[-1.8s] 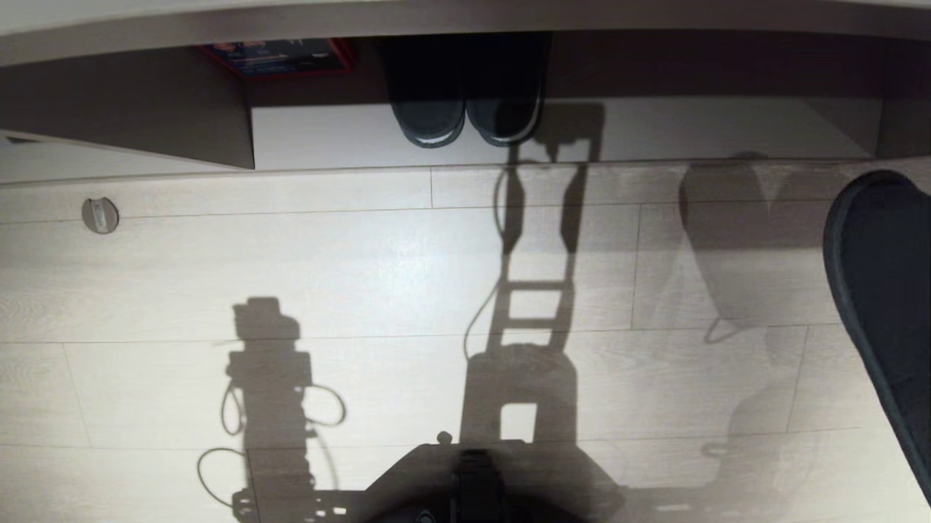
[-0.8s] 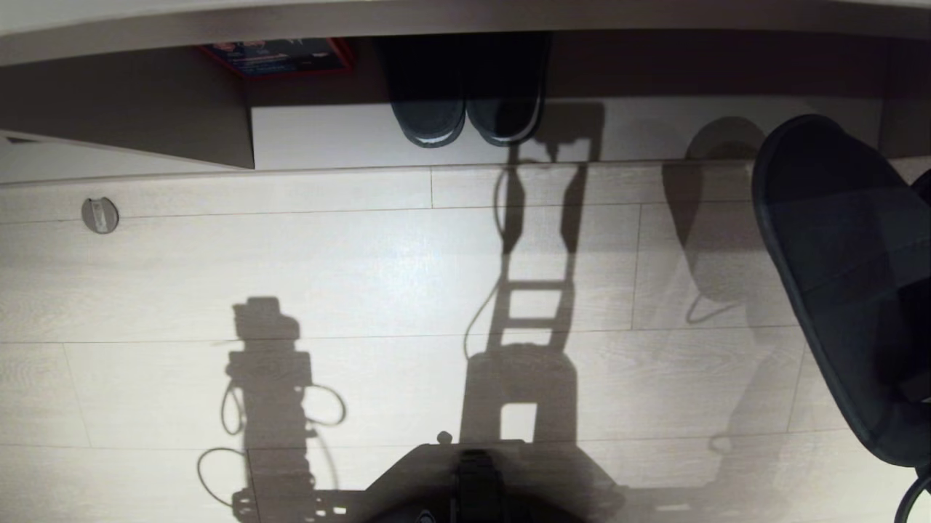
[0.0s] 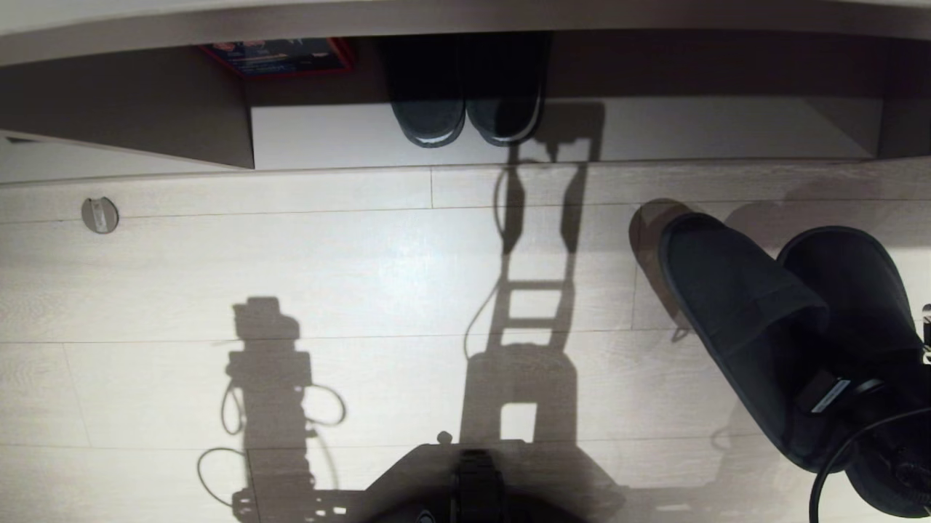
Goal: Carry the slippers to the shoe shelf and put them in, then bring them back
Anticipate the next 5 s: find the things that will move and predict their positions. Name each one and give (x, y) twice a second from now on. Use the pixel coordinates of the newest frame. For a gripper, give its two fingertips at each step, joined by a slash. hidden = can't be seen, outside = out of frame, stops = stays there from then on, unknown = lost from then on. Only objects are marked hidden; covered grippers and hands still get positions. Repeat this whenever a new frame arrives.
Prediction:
dark slipper: (756, 334) (746, 334) (740, 284) (732, 260) (735, 247) (769, 244) (819, 210) (790, 195) (762, 179) (746, 155) (737, 137)
dark slipper: (867, 359) (859, 357) (845, 302) (837, 252) (831, 212) (883, 257) (917, 239) (895, 219) (862, 205) (836, 184) (819, 167)
robot's right gripper: (798, 330)/(801, 330) (790, 331)/(793, 331) (781, 280)/(784, 281) (774, 236)/(776, 236) (781, 211)/(783, 211) (821, 228)/(824, 228) (894, 203)/(897, 203) (847, 182)/(850, 183) (808, 178)/(811, 178) (780, 162)/(782, 162) (770, 147)/(772, 147)

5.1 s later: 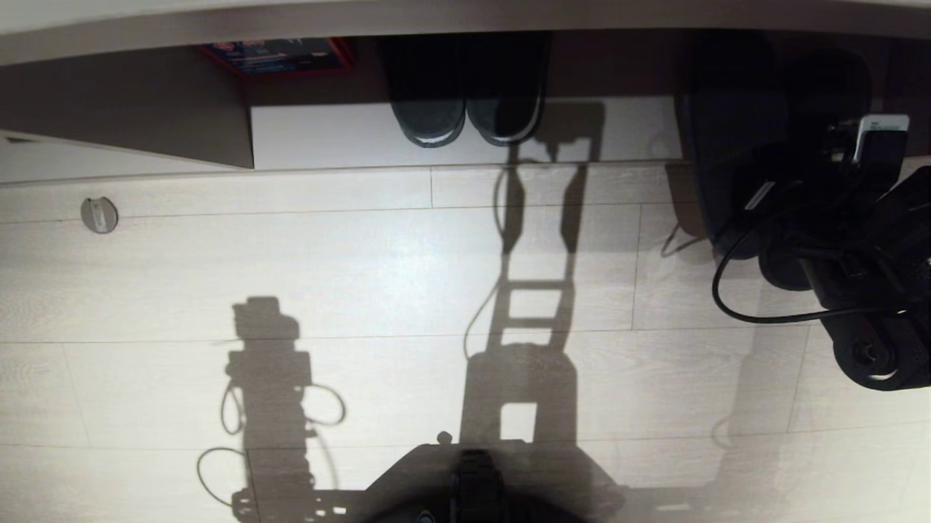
dark slipper: (736, 134) (737, 123) (729, 121) (720, 122) stops
robot's right gripper: (769, 146)/(772, 146) (772, 129)/(775, 129) (768, 127)/(782, 127) (749, 129)/(810, 129) (746, 138)/(826, 137) (740, 144)/(827, 142) (737, 165)/(826, 161) (753, 173)/(848, 169) (770, 207)/(869, 199) (794, 246)/(901, 231) (847, 331)/outside

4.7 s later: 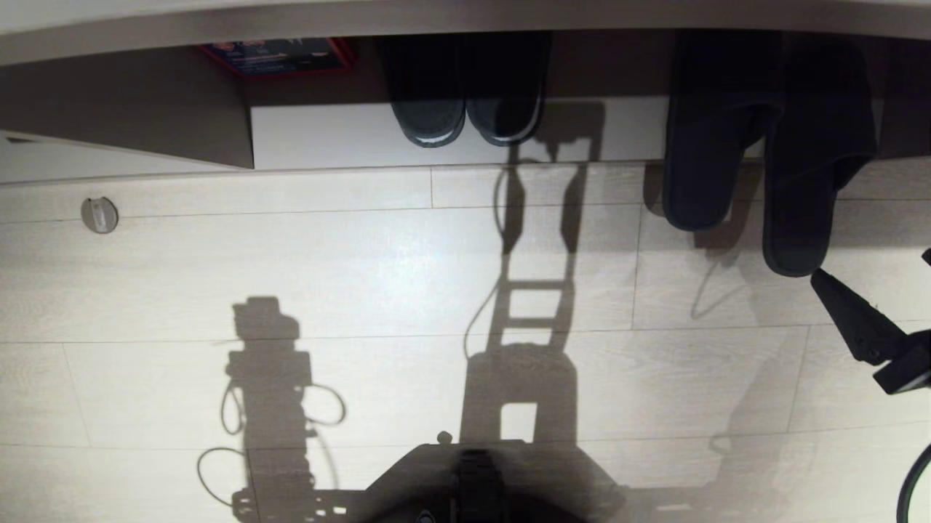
robot's right gripper: (818, 279)/(930, 260) (882, 357)/outside outside outside outside outside outside outside stops

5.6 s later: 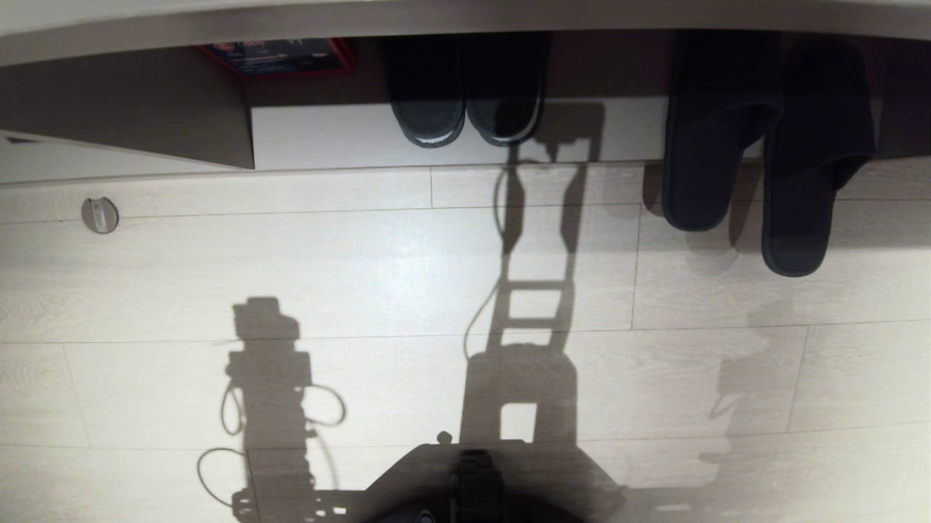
robot's right gripper: outside outside (930, 517)/outside (887, 477)/(890, 476) (879, 359)/(882, 359) (867, 309)/(870, 309) (852, 325)/(855, 325) (826, 338)/(875, 337) (814, 338)/(898, 346) (821, 298)/(917, 317) (815, 244)/(910, 271)

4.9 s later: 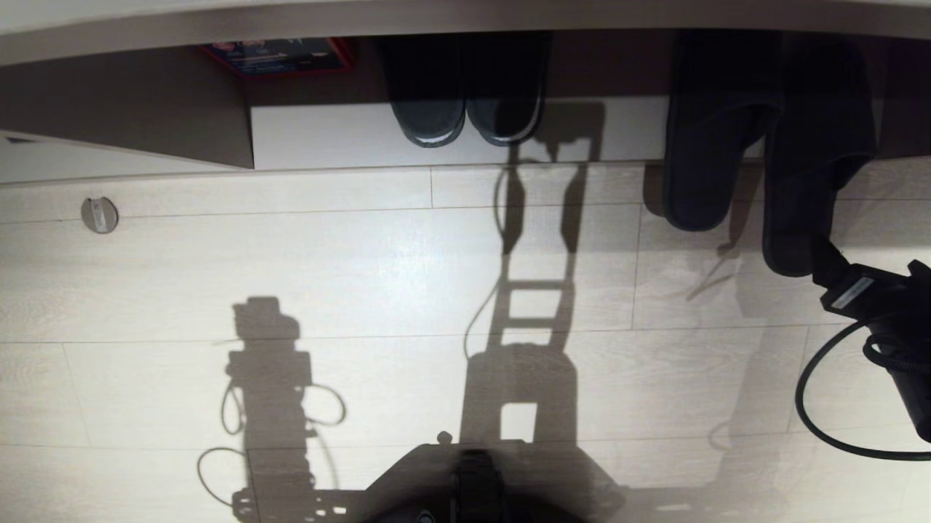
dark slipper: (719, 122) (719, 122) (719, 122) (719, 122) (719, 122) (719, 122) (720, 111) (720, 101) (729, 104) (737, 111) (754, 141)
dark slipper: (816, 153) (816, 153) (816, 153) (816, 153) (816, 153) (816, 153) (805, 145) (791, 137) (800, 141) (812, 149) (842, 181)
robot's right gripper: (818, 250)/(915, 275) (793, 232)/(882, 261) (776, 197)/(860, 226) (750, 173)/(829, 202) (742, 152)/(821, 179) (735, 127)/(813, 154) (730, 101)/(808, 127) (726, 85)/(804, 111) (750, 94)/(783, 105) (772, 108)/(775, 109) (787, 133)/(790, 133)

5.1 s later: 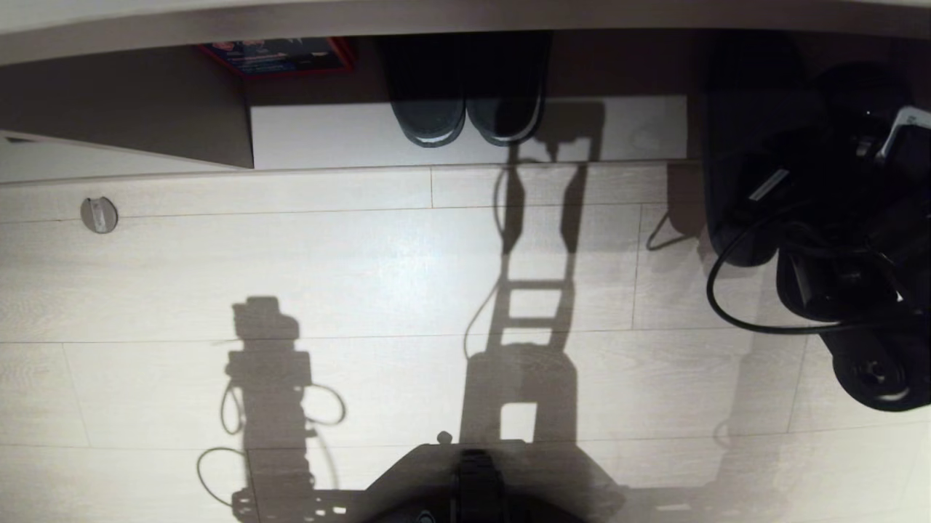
dark slipper: (756, 145) (800, 236) (860, 298) hidden hidden hidden hidden hidden (852, 516) stops
dark slipper: (847, 186) (894, 279) (928, 334) hidden hidden hidden hidden hidden (927, 508) stops
robot's right gripper: (788, 146)/(791, 147) (823, 230)/(827, 230) (892, 296)/(896, 297) outside outside outside outside outside outside stops

